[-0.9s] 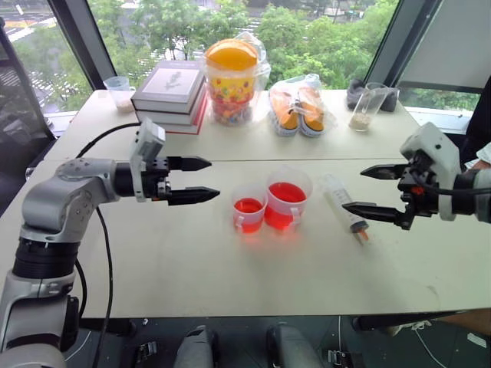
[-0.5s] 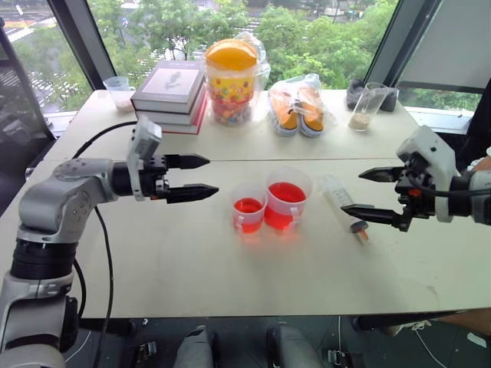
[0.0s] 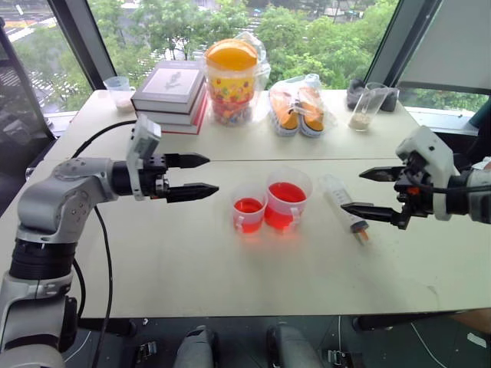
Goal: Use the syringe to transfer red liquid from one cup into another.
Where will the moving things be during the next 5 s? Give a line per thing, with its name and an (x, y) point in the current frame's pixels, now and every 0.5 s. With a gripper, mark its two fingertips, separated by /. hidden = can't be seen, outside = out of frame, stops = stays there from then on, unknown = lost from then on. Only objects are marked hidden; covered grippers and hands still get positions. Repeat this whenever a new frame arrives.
clear syringe with orange tip: (344, 207) (344, 207) (344, 207) (346, 182) (331, 104) (304, 138) (294, 166) (289, 172) (288, 173) (291, 172) (290, 168)
left gripper: (210, 160)/(219, 188) (216, 160)/(225, 189) (226, 165)/(235, 194) (228, 164)/(238, 193) (230, 159)/(239, 187) (244, 141)/(252, 169) (272, 138)/(276, 167) (292, 142)/(295, 163) (300, 142)/(303, 153) (302, 140)/(304, 143) (302, 130)/(305, 135)
right gripper: (358, 175)/(340, 206) (364, 166)/(341, 186) (341, 185)/(322, 202) (340, 168)/(323, 180) (330, 87)/(311, 99) (307, 121)/(288, 133) (297, 151)/(278, 162) (292, 158)/(273, 168) stops

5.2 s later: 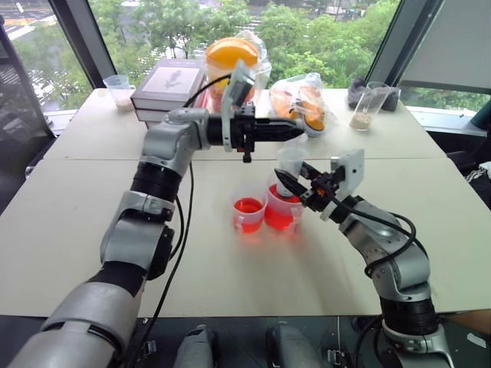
clear syringe with orange tip: (290, 166) (303, 147) (279, 124) (256, 162) (257, 161) (255, 161) (250, 163) (249, 165) (254, 156) (332, 88) (338, 199)
left gripper: (302, 126)/(305, 131) (271, 127)/(274, 146) (223, 123)/(229, 140) (230, 115)/(236, 132) (255, 103)/(260, 116) (264, 113)/(266, 117) (257, 117)/(260, 120) (248, 124)/(251, 132) (216, 126)/(222, 151) (227, 159)/(232, 186) (233, 169)/(239, 198)
right gripper: (294, 159)/(274, 169) (306, 139)/(286, 149) (281, 119)/(259, 131) (259, 157)/(239, 168) (260, 157)/(240, 168) (258, 155)/(238, 168) (253, 153)/(233, 166) (253, 153)/(233, 166) (257, 144)/(237, 156) (335, 75)/(318, 81) (335, 175)/(320, 190)

